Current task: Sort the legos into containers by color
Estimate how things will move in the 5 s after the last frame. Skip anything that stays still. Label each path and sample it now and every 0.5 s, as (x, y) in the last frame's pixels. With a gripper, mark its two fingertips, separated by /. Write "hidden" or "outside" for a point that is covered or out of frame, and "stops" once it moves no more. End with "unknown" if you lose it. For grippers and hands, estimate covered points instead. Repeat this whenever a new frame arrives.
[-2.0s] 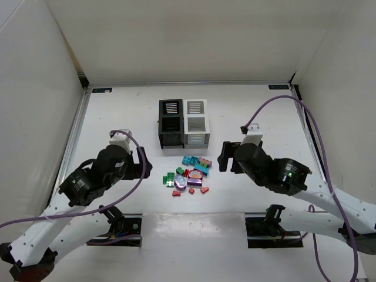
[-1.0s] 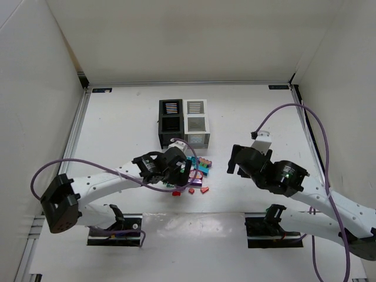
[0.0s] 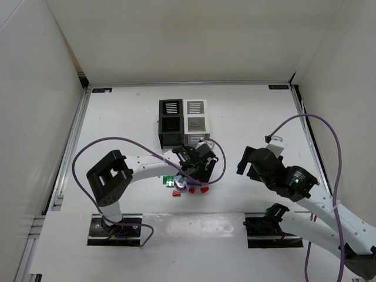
red rounded lego with flower print: hidden hidden hidden (190, 132) (189, 127) (190, 125) (189, 124) (180, 117) (165, 99) hidden (173, 113)
purple curved lego: (194, 182) (195, 182) (195, 178) (193, 140) (194, 135) (196, 133) (197, 134) (201, 141) (217, 148) (228, 143) (232, 142)
robot's left gripper: (188, 172)/(204, 179) (189, 172)/(204, 178) (189, 172)/(203, 177) (175, 134)/(191, 129) (177, 134)/(190, 126) (180, 133)/(193, 124) (180, 131)/(194, 123) (172, 130)/(185, 122) (154, 103)/(170, 96) (162, 101)/(176, 98) (161, 104)/(178, 101)
robot's right gripper: (239, 165)/(259, 170) (242, 165)/(262, 172) (242, 166)/(261, 172) (212, 167)/(228, 160) (193, 144)/(206, 132) (191, 141)/(200, 128) (195, 134)/(197, 131) (200, 141)/(203, 135) (217, 148)/(222, 143) (228, 140)/(234, 138) (231, 140)/(237, 137)

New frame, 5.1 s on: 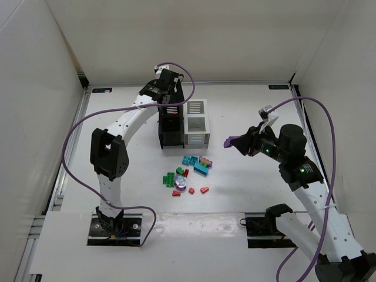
purple curved lego: (232, 142) (210, 139) (181, 124) (170, 123) (172, 129) hidden (172, 129) stops
robot's left gripper: (161, 105)/(178, 101) (140, 121)/(159, 114) (121, 170)/(140, 160) (119, 173)/(138, 163) (131, 170)/(150, 163) (179, 166)/(197, 174) (197, 159)/(211, 170) (198, 155)/(213, 165) (198, 159)/(212, 167) (200, 164)/(210, 170) (203, 161)/(209, 164)
robot's right gripper: (231, 140)/(237, 137) (209, 138)/(214, 134) (172, 116)/(178, 112) (169, 119)/(175, 116) (170, 125)/(185, 117) (228, 143)/(247, 141) (251, 150)/(269, 152) (251, 152)/(269, 154) (251, 152)/(269, 154) (251, 152)/(269, 154) (248, 153)/(265, 155)

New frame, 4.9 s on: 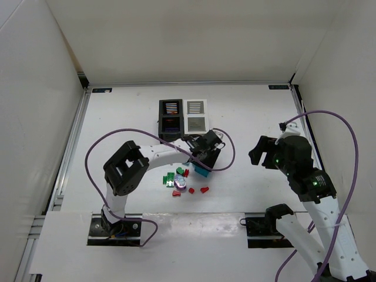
long teal lego brick: (201, 171) (205, 176) (205, 176) (205, 176) (208, 176) (208, 153) (203, 112) (198, 109) hidden (199, 133) (199, 133)
robot's left gripper: (199, 163)/(210, 168) (204, 146)/(213, 154) (198, 166)/(209, 180) (199, 171)/(207, 184) (201, 174)/(206, 181) (203, 151)/(206, 156) (197, 116)/(201, 119) (193, 116)/(198, 119) (188, 120)/(201, 130) (169, 124)/(187, 133) (143, 159)/(161, 164)
robot's right gripper: (250, 152)/(268, 154) (242, 154)/(256, 157) (240, 155)/(254, 159) (240, 156)/(254, 160) (244, 155)/(257, 159) (246, 153)/(259, 158) (246, 151)/(259, 156) (249, 150)/(261, 155) (245, 151)/(258, 156) (229, 157)/(245, 163) (211, 149)/(227, 147)

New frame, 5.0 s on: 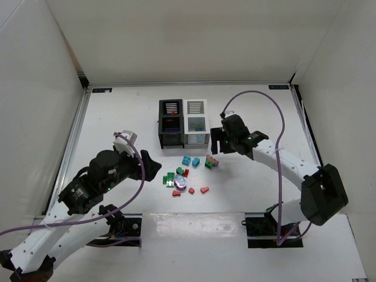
small green lego brick: (209, 164) (209, 164) (209, 165) (209, 167) (209, 166) (207, 157) hidden hidden hidden (193, 160) hidden
robot's left gripper: (143, 159)/(161, 164) (143, 163)/(161, 168) (144, 164)/(162, 168) (144, 164)/(162, 169) (145, 165)/(163, 169) (176, 160)/(191, 165) (192, 155)/(205, 162) (201, 156)/(212, 165) (201, 158)/(207, 162) (189, 159)/(195, 163) (185, 135)/(193, 138)
robot's right gripper: (211, 149)/(227, 147) (203, 157)/(215, 154) (205, 157)/(214, 155) (208, 157)/(211, 157) (210, 160)/(213, 159) (208, 146)/(211, 146) (209, 150)/(213, 151) (207, 149)/(210, 150) (206, 150)/(210, 151) (226, 146)/(230, 147) (238, 145)/(241, 146)

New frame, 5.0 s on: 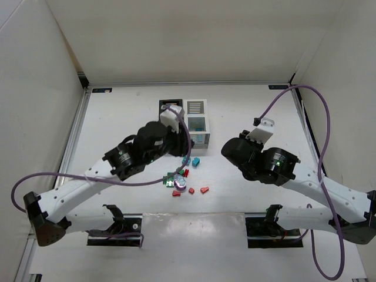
purple scalloped lego with orange print: hidden (246, 147) (246, 147) (245, 147) (209, 131) (177, 121) (167, 120) (169, 124) (172, 135) stops
robot's left gripper: (185, 138)/(193, 141) (190, 104)/(198, 105) (195, 103)/(202, 104) (190, 102)/(206, 105) (144, 114)/(164, 112) (115, 163)/(133, 153) (114, 171)/(133, 161) (116, 172)/(135, 162) (116, 174)/(135, 165) (138, 175)/(157, 171) (165, 180)/(184, 181)
robot's right gripper: (237, 145)/(240, 146) (244, 138)/(248, 139) (245, 135)/(248, 136) (245, 136)/(248, 137) (210, 125)/(213, 125) (163, 116)/(166, 115) (161, 112)/(163, 111) (161, 114)/(166, 112) (162, 118)/(174, 112) (199, 141)/(218, 139) (230, 158)/(250, 161)

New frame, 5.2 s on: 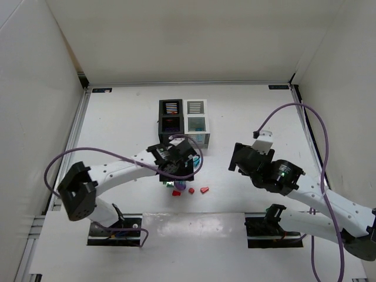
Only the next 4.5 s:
purple oval lego with print: (180, 183) (180, 183) (180, 183) (182, 181) (183, 179) hidden (169, 125) (171, 128) stops
robot's left gripper: (171, 180)/(189, 179) (171, 184)/(188, 182) (173, 185)/(188, 182) (176, 184)/(186, 182) (177, 174)/(187, 173) (158, 123)/(169, 120) (161, 123)/(171, 122) (158, 124)/(177, 121) (129, 159)/(150, 152) (119, 185)/(138, 177)
robot's right gripper: (233, 160)/(254, 163) (244, 162)/(264, 168) (247, 163)/(266, 169) (247, 164)/(266, 170) (247, 164)/(267, 170) (246, 161)/(266, 167) (248, 157)/(268, 163) (243, 158)/(263, 163) (207, 160)/(226, 159) (186, 158)/(202, 157)

